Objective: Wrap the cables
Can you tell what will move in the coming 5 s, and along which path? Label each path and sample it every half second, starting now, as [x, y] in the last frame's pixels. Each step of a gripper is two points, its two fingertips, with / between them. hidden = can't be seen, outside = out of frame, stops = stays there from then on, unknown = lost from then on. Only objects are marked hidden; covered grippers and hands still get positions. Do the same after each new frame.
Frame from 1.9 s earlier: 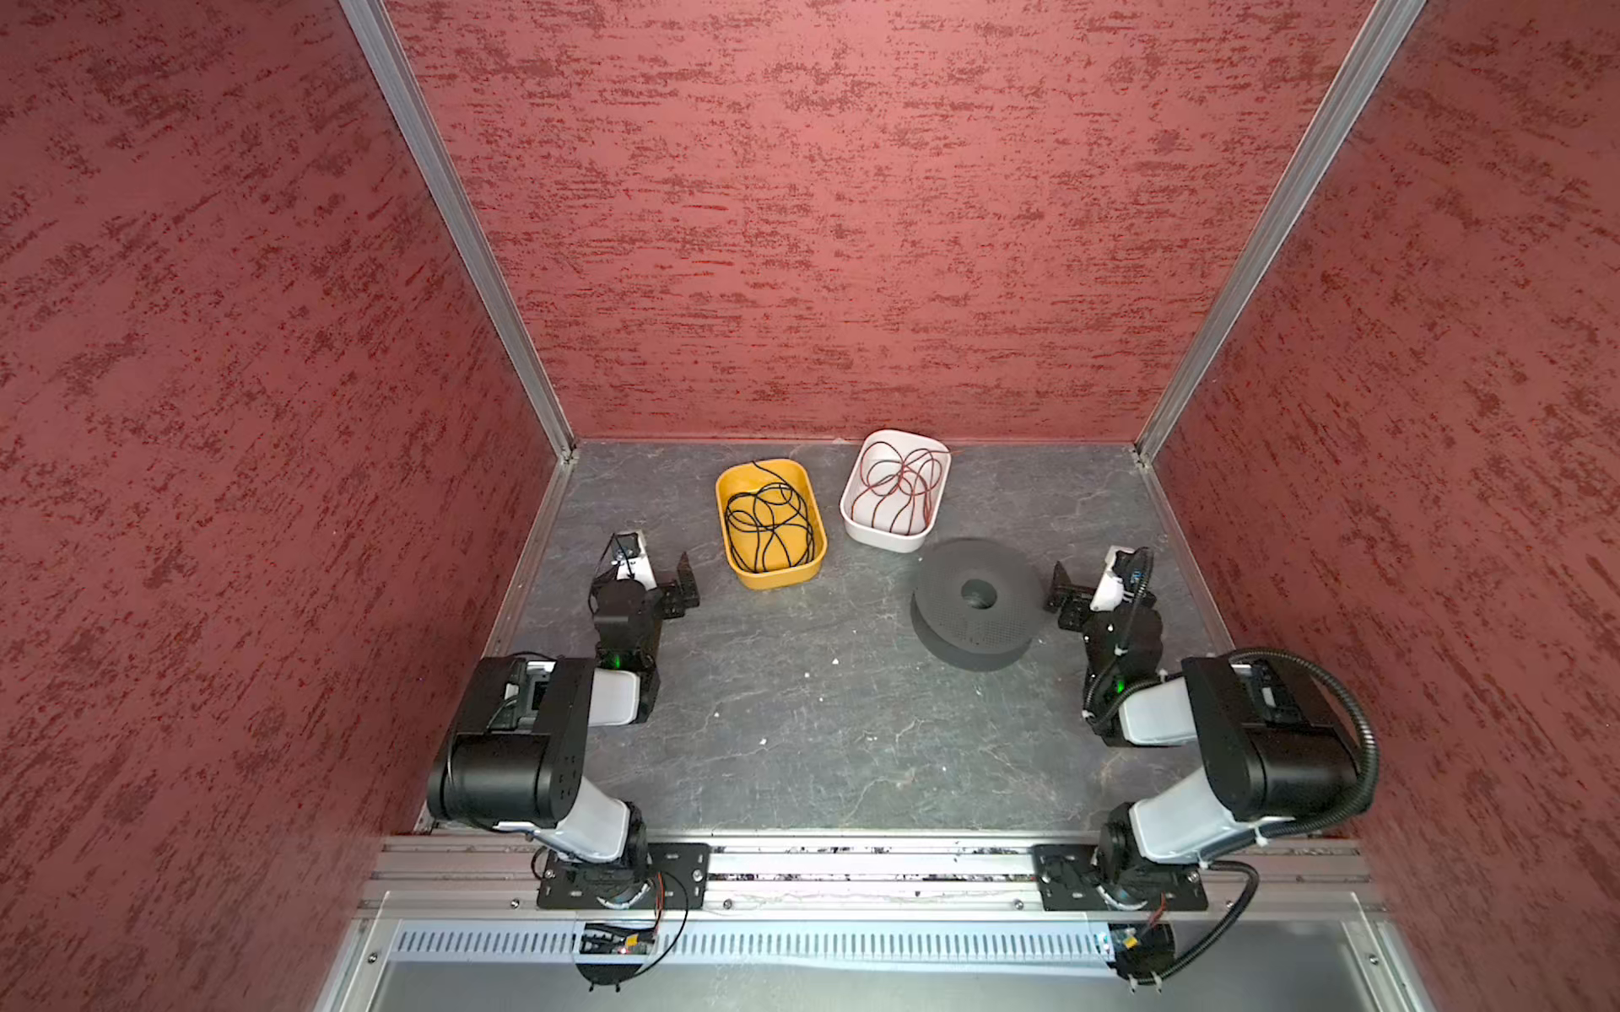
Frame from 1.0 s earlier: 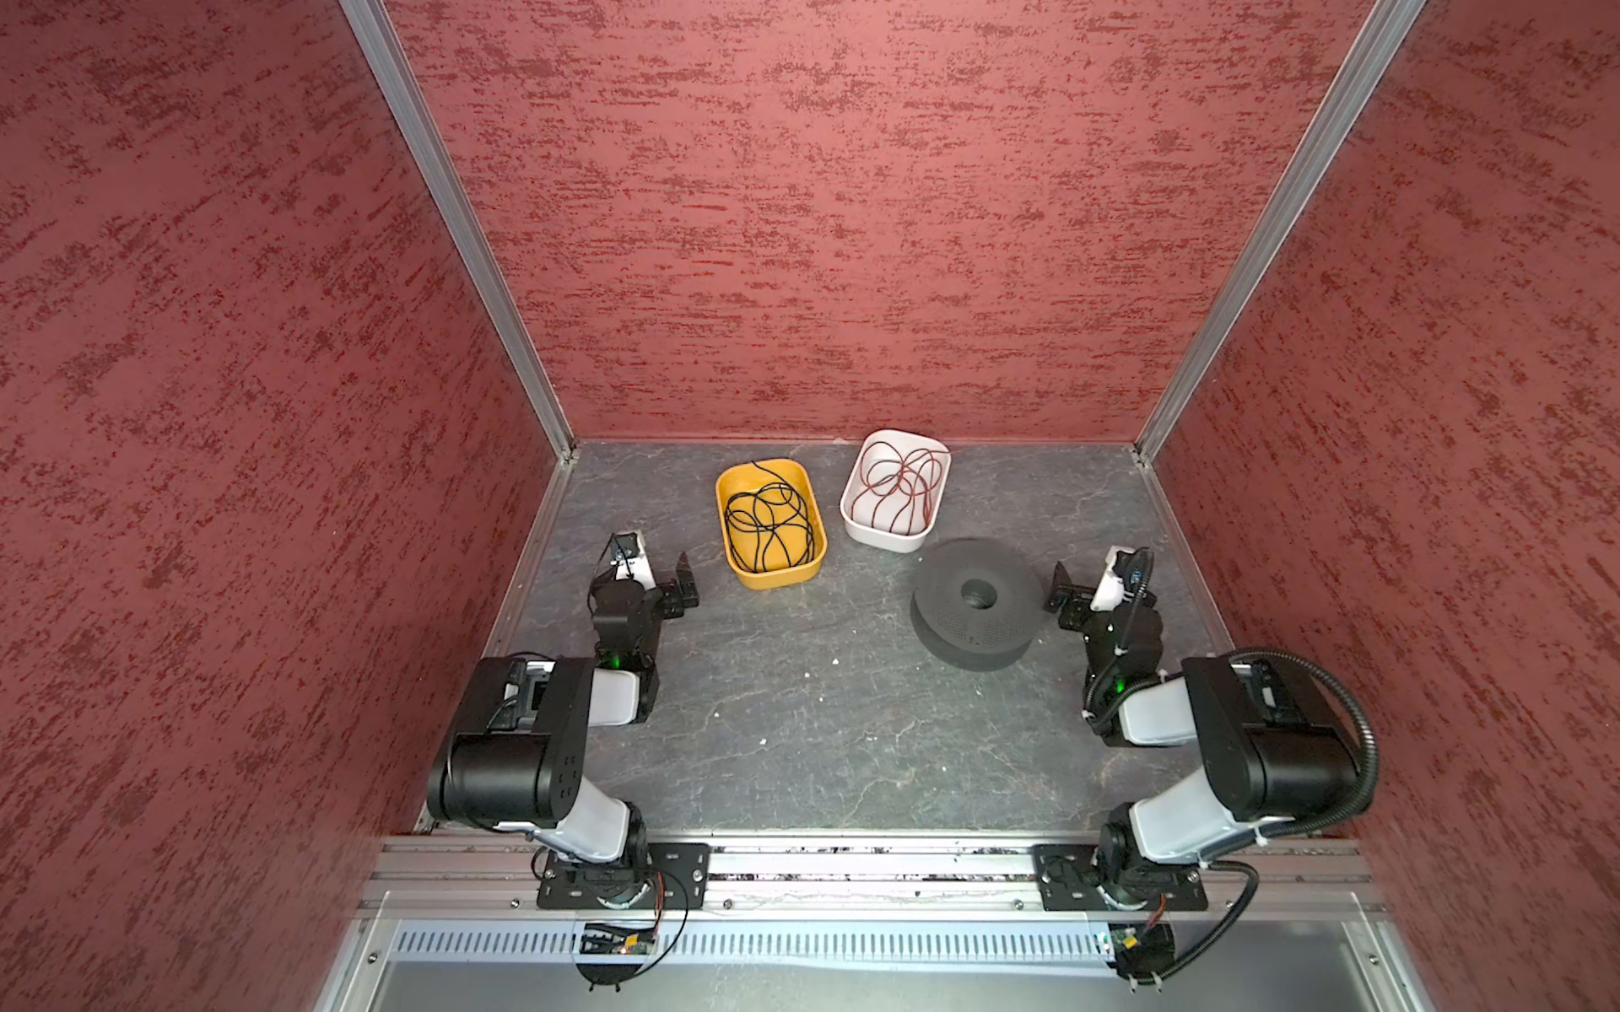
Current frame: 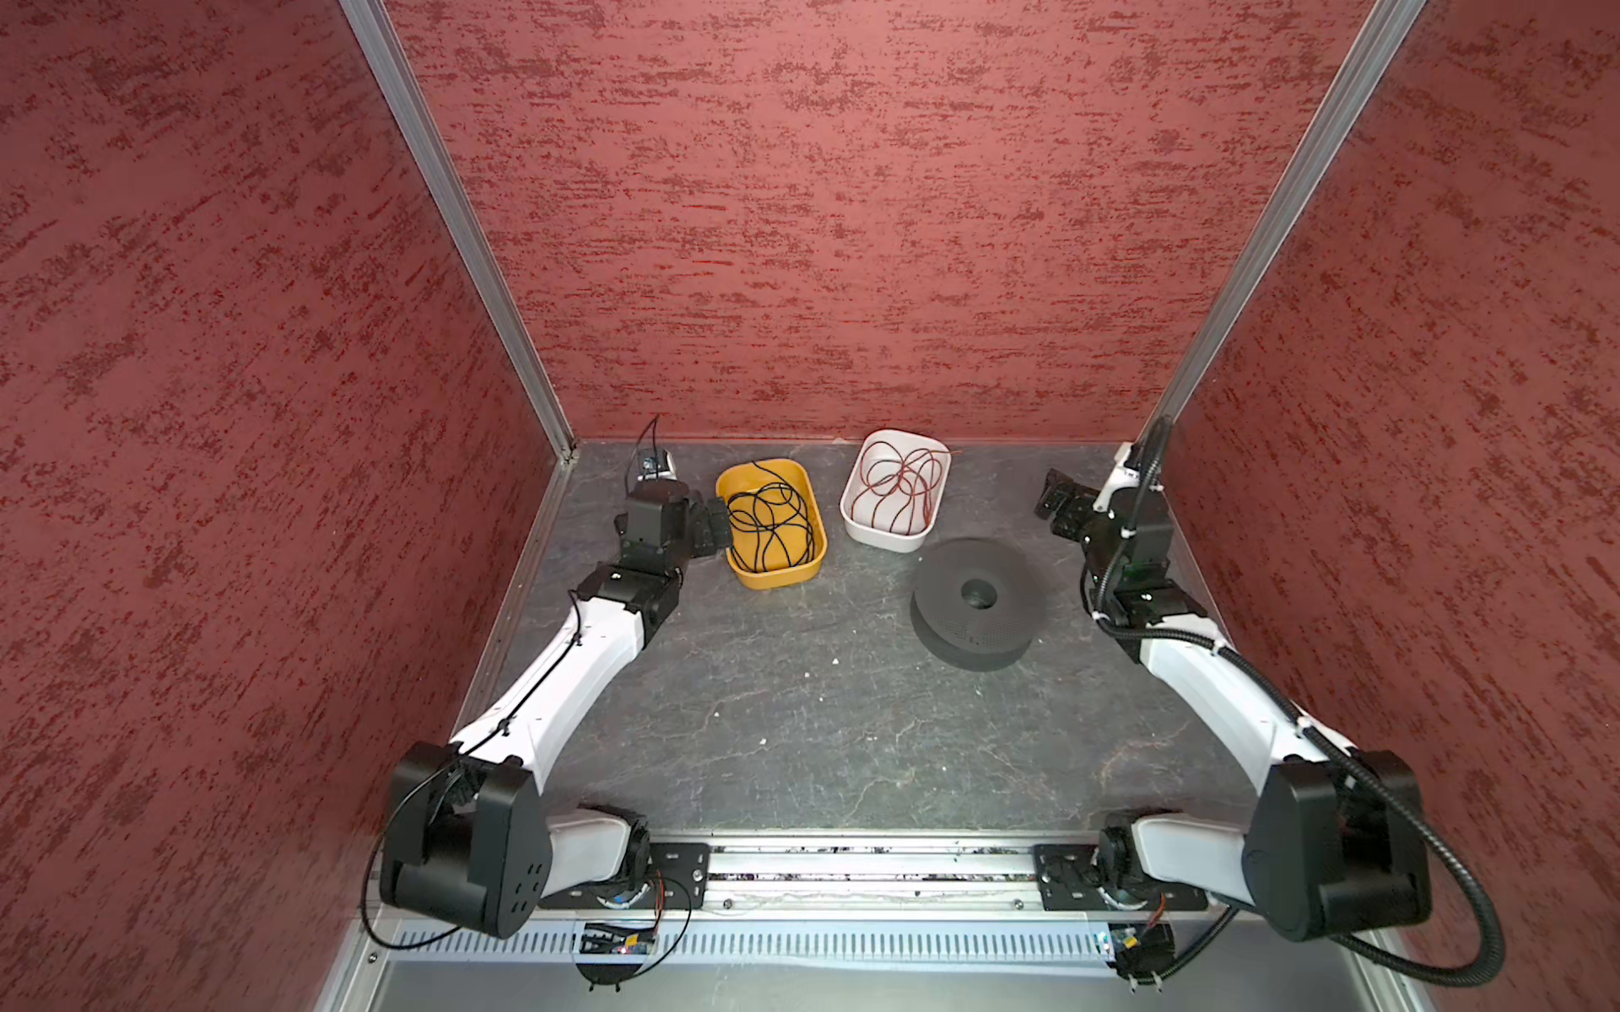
black cable: [769, 524] [769, 524] [769, 524] [769, 524] [769, 525] [769, 526] [767, 513] [761, 478] [777, 471] [810, 534] [830, 547]
robot's left gripper: [653, 515]/[716, 505] [689, 558]/[747, 542] [678, 569]/[729, 546] [677, 568]/[723, 544] [678, 570]/[724, 545] [678, 571]/[724, 545] [677, 571]/[723, 545] [703, 576]/[751, 554] [699, 562]/[733, 538] [725, 551]/[742, 538] [763, 559]/[778, 545]
robot's right gripper: [1049, 474]/[1108, 494] [923, 476]/[979, 484] [815, 490]/[869, 482] [759, 519]/[803, 501] [750, 546]/[792, 523] [763, 554]/[798, 532] [782, 540]/[783, 539] [772, 486]/[773, 486] [805, 449]/[806, 449] [846, 504]/[847, 503] [864, 521]/[865, 520]

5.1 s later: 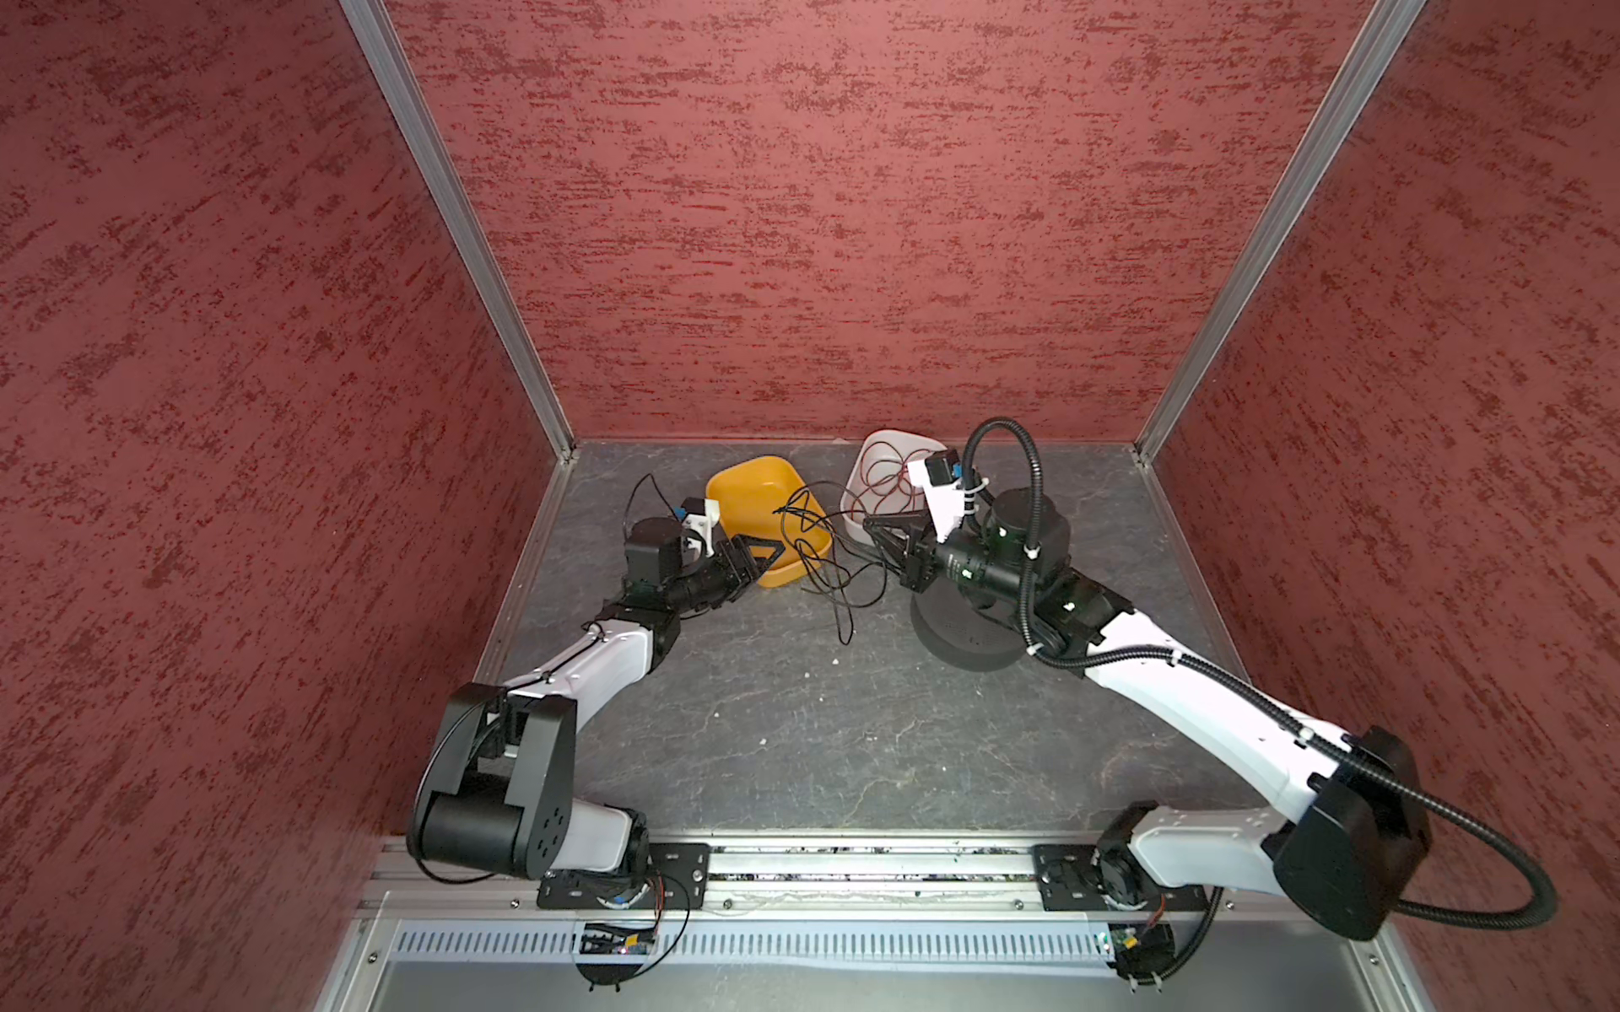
black cable: [833, 549] [840, 589] [827, 654] [820, 708] [822, 708] [823, 708] [823, 708] [825, 708] [840, 686] stops
robot's left gripper: [769, 561]/[783, 547] [747, 560]/[766, 543] [741, 574]/[768, 555] [760, 590]/[788, 579] [775, 605]/[799, 599] [766, 632]/[789, 626] [776, 639]/[799, 635] [789, 646]/[811, 641] [797, 658]/[819, 652] [814, 635]/[831, 630] [822, 632]/[831, 630]
robot's right gripper: [865, 523]/[866, 522] [868, 560]/[869, 559] [842, 629]/[843, 628] [829, 686]/[848, 654] [843, 650]/[863, 634] [804, 606]/[825, 592] [795, 615]/[807, 606] [822, 609]/[823, 608] [855, 557]/[856, 556] stops

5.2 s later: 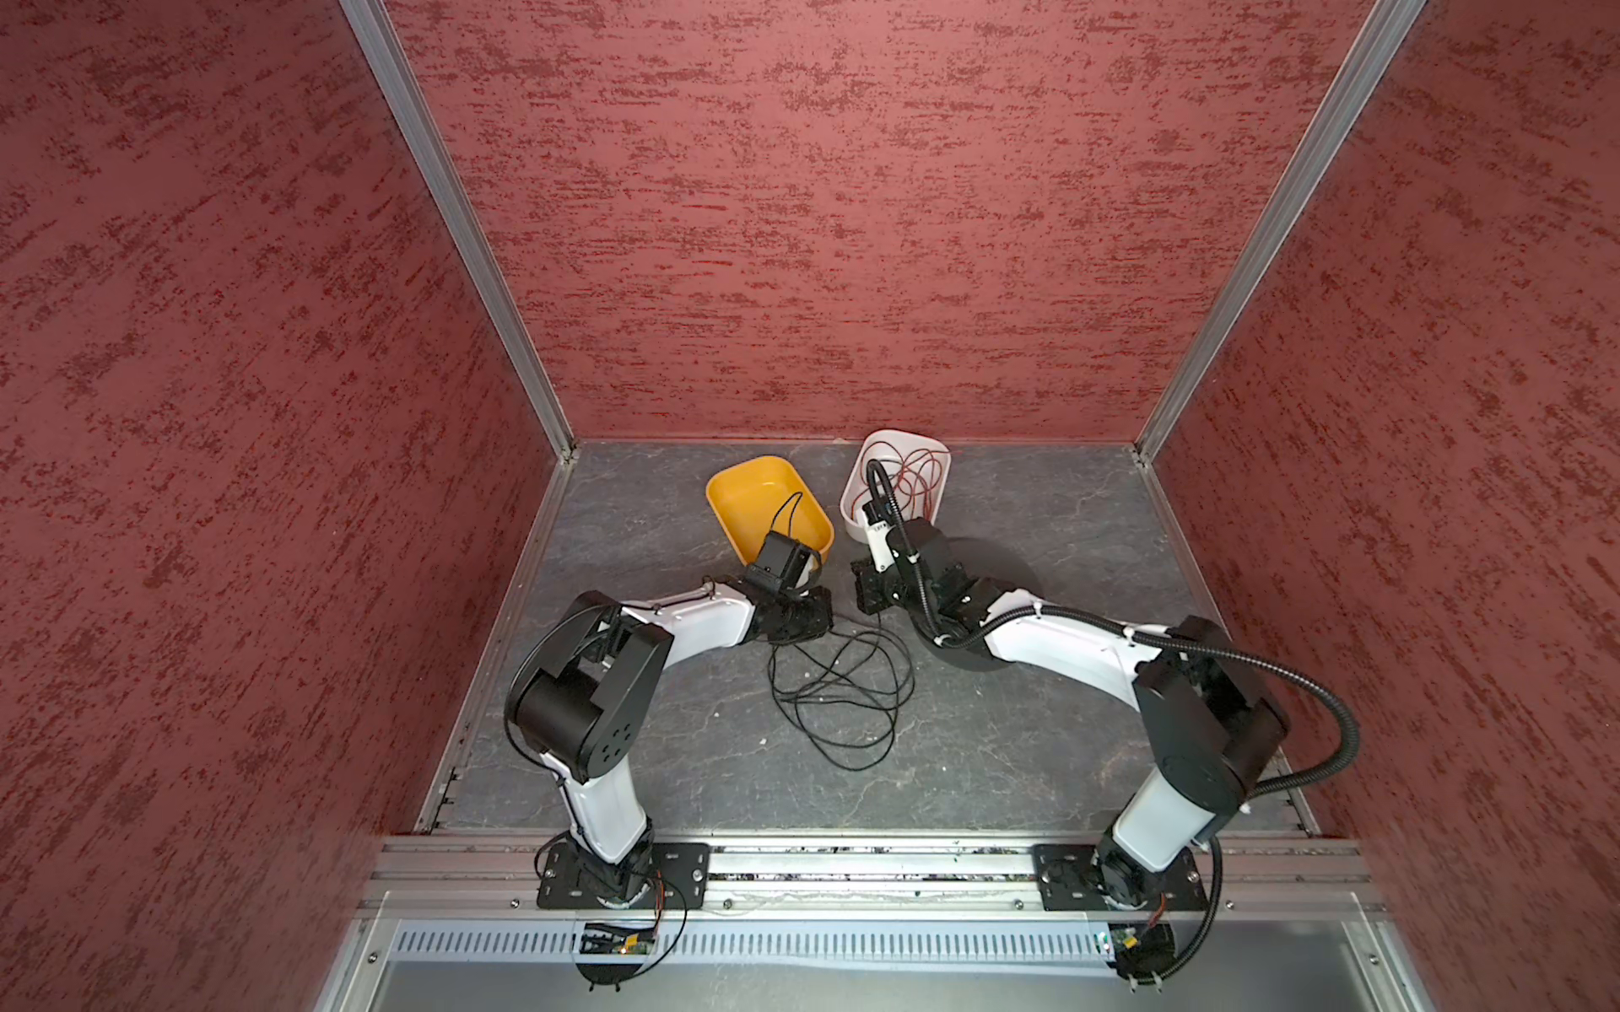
black cable: [843, 681] [841, 678] [842, 674] [844, 674] [845, 675] [848, 675] [855, 673] [856, 645] [856, 609] [827, 634] [810, 665]
robot's left gripper: [831, 625]/[832, 625] [848, 594]/[848, 594] [854, 573]/[854, 573] [836, 568]/[855, 566] [830, 578]/[855, 575] [840, 579]/[853, 577] [844, 580]/[845, 580] [790, 498]/[791, 498] [652, 491]/[653, 491] [594, 510]/[595, 510] [645, 515]/[646, 514]
robot's right gripper: [855, 566]/[856, 565] [844, 579]/[880, 563] [854, 599]/[878, 583] [880, 605]/[881, 604] [908, 630]/[910, 630] [930, 618]/[932, 617] [951, 603]/[953, 603] [1019, 482]/[1020, 482] [1141, 404]/[1142, 405] [1212, 443]/[1214, 444] [1134, 582]/[1146, 587]

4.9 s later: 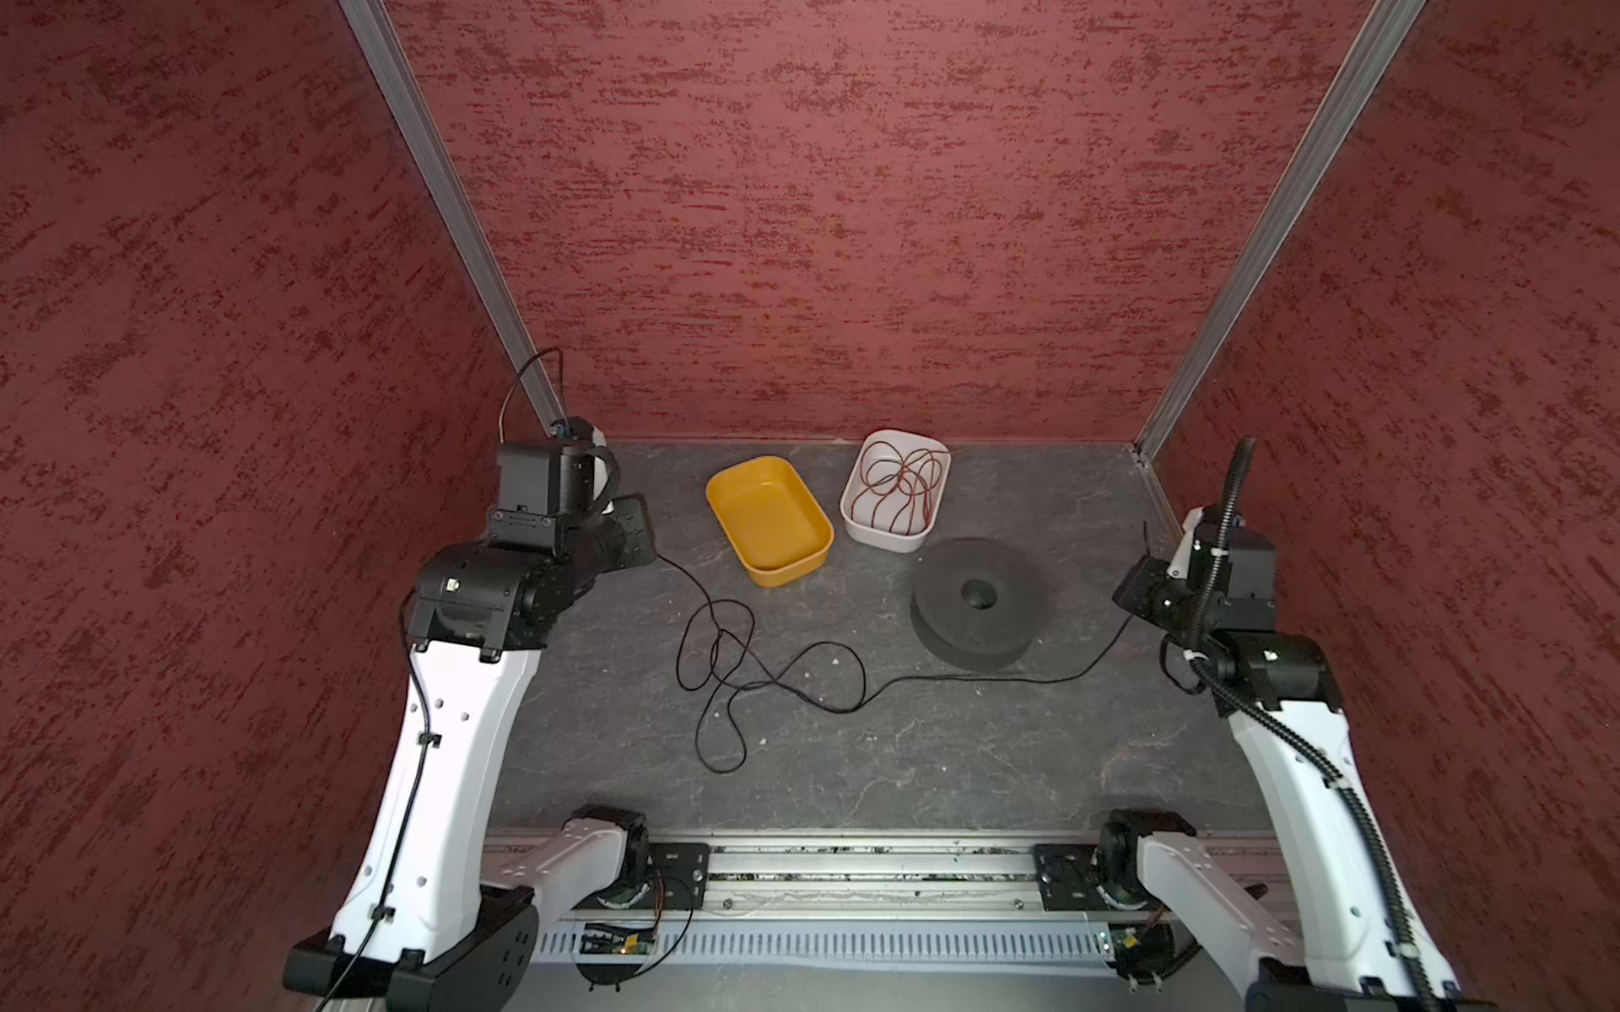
black cable: [810, 665] [810, 665] [810, 665] [810, 665] [837, 653] [856, 650] [866, 640] [884, 618] [891, 614] [878, 625] [862, 641]
robot's left gripper: [633, 519]/[634, 519] [678, 507]/[679, 506] [698, 515]/[699, 515] [699, 516]/[700, 516] [689, 517]/[690, 517] [695, 513]/[696, 513] [628, 501]/[629, 501] [532, 495]/[533, 494] [517, 501]/[518, 500] [577, 514]/[578, 514] [619, 526]/[620, 526]
robot's right gripper: [1137, 574]/[1139, 575] [1071, 581]/[1120, 597] [890, 598]/[925, 581] [762, 670]/[787, 641] [792, 622]/[792, 621] [847, 569]/[848, 568] [931, 522]/[932, 522] [1124, 512]/[1125, 513] [1128, 517]/[1130, 517] [980, 576]/[982, 575] [910, 669]/[921, 664]

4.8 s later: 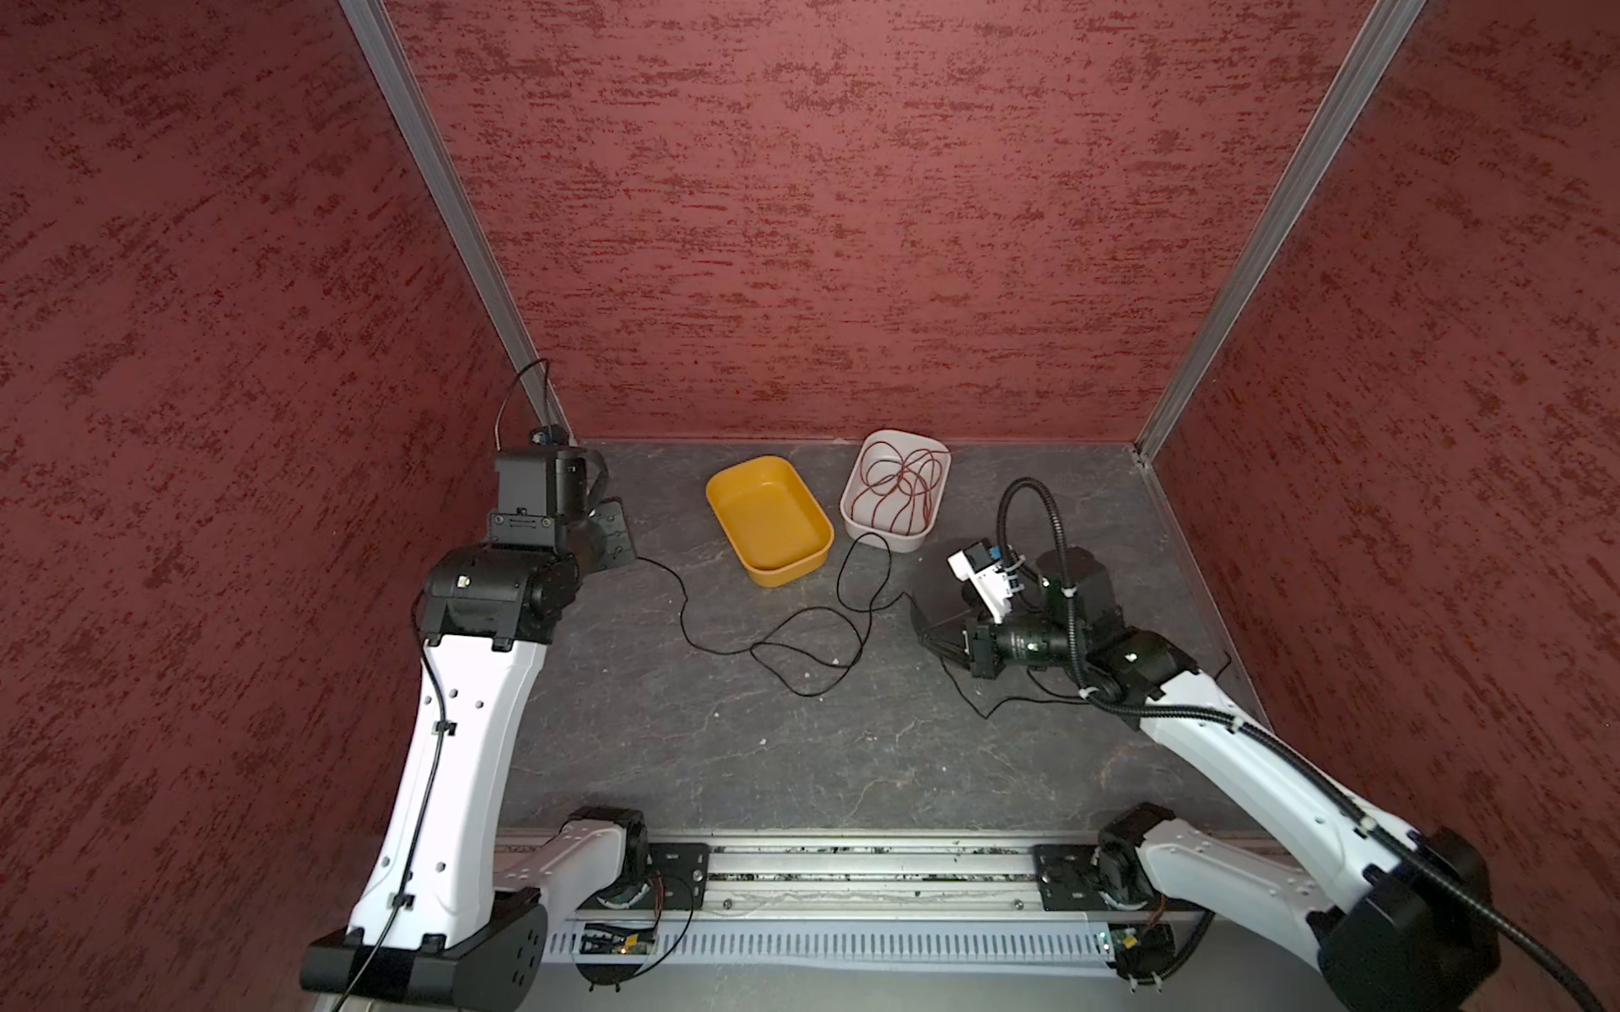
black cable: [866, 632] [856, 653] [856, 655] [856, 655] [856, 655] [866, 659] [886, 668] [911, 681] [920, 685] stops
robot's left gripper: [599, 524]/[600, 524] [662, 536]/[663, 536] [765, 544]/[765, 544] [785, 532]/[786, 532] [790, 532]/[791, 532] [739, 518]/[786, 507] [787, 511]/[825, 502] [882, 555]/[914, 553] [906, 569]/[931, 568] [922, 576]/[942, 574] [938, 583]/[953, 580]
robot's right gripper: [918, 640]/[921, 638] [927, 661]/[955, 659] [887, 614]/[915, 596] [809, 614]/[829, 586] [802, 587]/[802, 586] [831, 593]/[831, 592] [917, 653]/[918, 653] [994, 663]/[995, 664] [1015, 675]/[1016, 676] [1027, 677]/[1028, 678] [1032, 676]/[1033, 676]

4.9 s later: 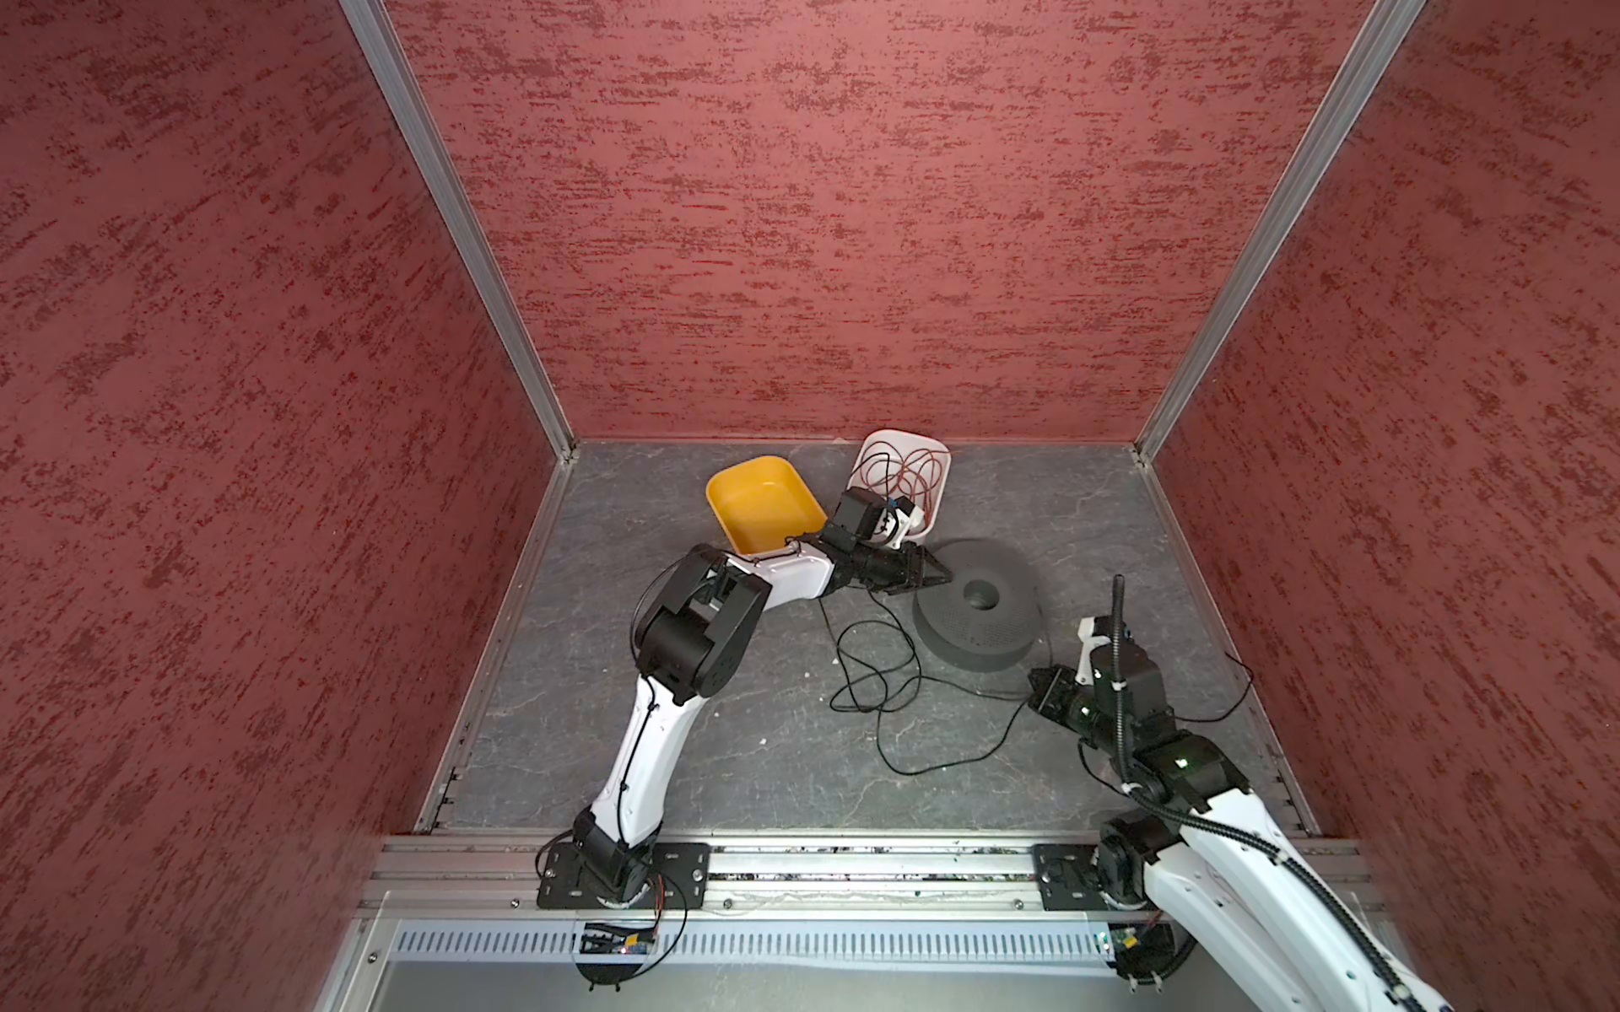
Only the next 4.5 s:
dark grey spool: [977, 602] [984, 600] [974, 590] [929, 579] [872, 577] [856, 573] stops
robot's left gripper: [936, 582]/[952, 579] [951, 581]/[957, 579] [957, 569]/[959, 568] [926, 555]/[927, 555] [887, 559]/[888, 559] [833, 601]/[834, 601] [859, 561]/[861, 562] [873, 548]/[874, 549] [868, 549]/[876, 551] [853, 542]/[879, 549]
robot's right gripper: [1031, 676]/[1032, 676] [1032, 675]/[1033, 676] [1034, 665]/[1036, 666] [1043, 641]/[1044, 641] [1052, 620]/[1054, 621] [1049, 604]/[1051, 605] [1032, 597]/[1034, 597] [1029, 597]/[1030, 597] [1025, 594]/[1026, 594] [1018, 588]/[1020, 588]

